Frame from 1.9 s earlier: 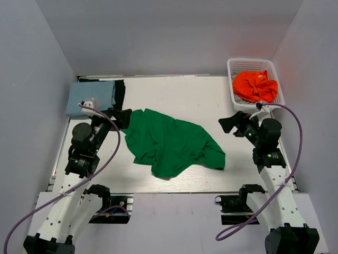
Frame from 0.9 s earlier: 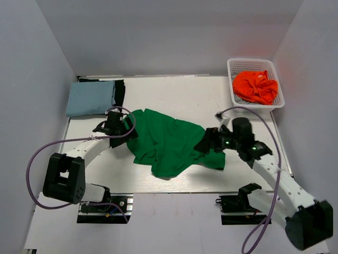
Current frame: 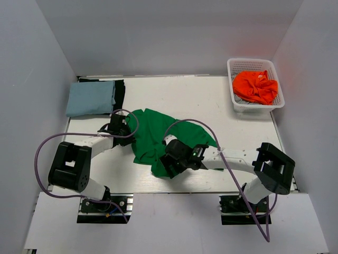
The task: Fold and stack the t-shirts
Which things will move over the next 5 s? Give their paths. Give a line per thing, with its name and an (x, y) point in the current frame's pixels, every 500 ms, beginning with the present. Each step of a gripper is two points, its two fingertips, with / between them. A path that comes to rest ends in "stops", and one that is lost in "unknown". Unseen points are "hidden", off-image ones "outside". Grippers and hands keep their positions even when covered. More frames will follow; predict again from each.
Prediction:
green t-shirt: (171, 143) (171, 142) (170, 141) (173, 142) (180, 126) (178, 112) (167, 129) (167, 136) (180, 132) (179, 121) (179, 120)
robot's left gripper: (134, 141)/(134, 141) (133, 142)/(133, 142) (132, 135)/(132, 135) (135, 114)/(135, 114) (133, 75)/(133, 75) (119, 70)/(119, 70) (97, 78)/(97, 78) (124, 66)/(124, 66) (140, 82)/(140, 82) (142, 78)/(155, 74) (157, 109)/(170, 106)
robot's right gripper: (168, 173)/(181, 163) (171, 170)/(174, 168) (179, 157)/(179, 157) (197, 138)/(197, 138) (209, 96)/(209, 96) (225, 83)/(225, 83) (243, 102)/(243, 102) (209, 84)/(209, 84) (200, 82)/(200, 82) (199, 78)/(213, 74) (192, 112)/(207, 111)

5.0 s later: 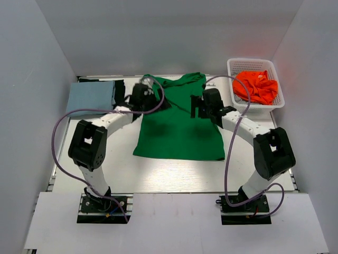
green t-shirt: (179, 120) (178, 121) (175, 132) (169, 127) (169, 127) (169, 127) (170, 129) (174, 134) (176, 137) stops
robot's left gripper: (157, 110)/(170, 106) (150, 138)/(164, 133) (142, 123)/(156, 119) (147, 105)/(161, 102) (135, 124)/(150, 120) (135, 138)/(150, 134) (135, 136)/(150, 132) (135, 137)/(150, 132) (132, 139)/(147, 135) (129, 143)/(145, 139) (127, 145)/(142, 140)
robot's right gripper: (192, 112)/(207, 112) (194, 141)/(209, 142) (163, 186)/(174, 177) (146, 180)/(154, 166) (181, 152)/(196, 147) (191, 147)/(197, 147) (199, 146)/(199, 146) (212, 170)/(220, 172) (207, 165)/(220, 165) (190, 152)/(202, 151) (202, 155)/(202, 155)

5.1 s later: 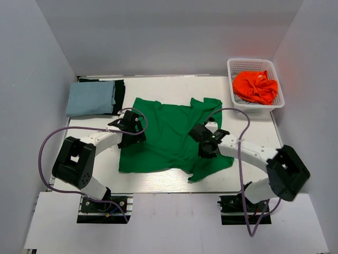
green t-shirt: (176, 138) (176, 139) (177, 141) (177, 141) (177, 142) (177, 143) (177, 146) (177, 146) (177, 146) (176, 135) (175, 126)
robot's left gripper: (126, 145)/(142, 140) (125, 145)/(141, 140) (123, 146)/(138, 141) (127, 127)/(143, 121) (140, 117)/(155, 114) (137, 118)/(152, 115) (132, 120)/(146, 115) (134, 117)/(149, 114) (139, 109)/(154, 106) (138, 102)/(153, 101) (138, 94)/(152, 92)
robot's right gripper: (205, 156)/(205, 156) (218, 177)/(218, 177) (219, 170)/(233, 176) (205, 136)/(223, 138) (202, 119)/(217, 118) (221, 123)/(236, 126) (245, 130)/(260, 137) (217, 113)/(232, 116) (203, 114)/(216, 117) (198, 98)/(211, 100) (197, 90)/(210, 90)

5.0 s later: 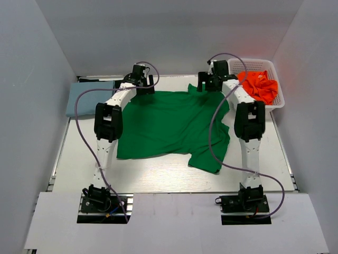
robot's left gripper: (138, 94)/(152, 92) (133, 118)/(148, 115) (130, 134)/(144, 130) (130, 132)/(144, 128) (129, 133)/(144, 128) (129, 134)/(143, 129) (133, 116)/(148, 112) (137, 104)/(151, 101) (130, 117)/(145, 113) (119, 142)/(134, 135) (120, 140)/(135, 133)
robot's right gripper: (197, 90)/(210, 89) (212, 119)/(228, 122) (223, 131)/(230, 133) (233, 131)/(233, 131) (237, 144)/(245, 148) (228, 130)/(239, 135) (216, 124)/(229, 129) (215, 115)/(229, 121) (212, 118)/(227, 122) (219, 123)/(234, 128) (219, 117)/(230, 122)

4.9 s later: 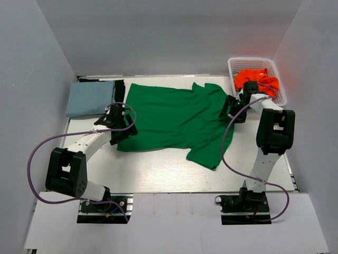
robot's left gripper: (120, 141)/(135, 134) (120, 140)/(135, 133) (120, 140)/(135, 133) (119, 140)/(135, 133) (117, 144)/(132, 135) (116, 153)/(130, 142) (114, 153)/(128, 142) (113, 156)/(123, 147) (120, 150)/(120, 150) (121, 151)/(121, 151) (122, 156)/(122, 156)
robot's right gripper: (220, 117)/(231, 122) (217, 117)/(227, 121) (215, 121)/(226, 127) (218, 125)/(223, 128) (216, 131)/(230, 136) (198, 160)/(212, 162) (212, 160)/(228, 165) (213, 153)/(229, 159) (212, 171)/(224, 175) (213, 168)/(222, 173) (222, 170)/(222, 170)

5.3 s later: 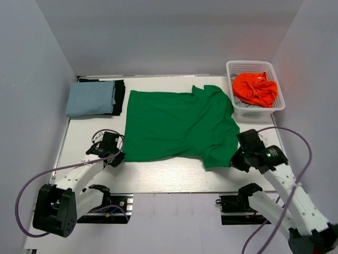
green t-shirt: (183, 126) (184, 131) (182, 126) (183, 121) (183, 119) stops
robot's left gripper: (123, 160)/(123, 160) (124, 154)/(124, 154) (126, 140)/(126, 140) (125, 126)/(125, 126) (125, 120)/(129, 116) (122, 120)/(135, 111) (122, 141)/(136, 132) (120, 141)/(134, 132) (120, 139)/(134, 130) (127, 132)/(141, 124) (131, 132)/(144, 125)
robot's right gripper: (231, 164)/(231, 164) (233, 168)/(233, 168) (230, 143)/(230, 143) (231, 125)/(231, 125) (229, 114)/(229, 114) (212, 119)/(228, 122) (205, 129)/(213, 131) (208, 122)/(208, 122) (197, 116)/(210, 115) (203, 117)/(217, 117) (200, 111)/(214, 112)

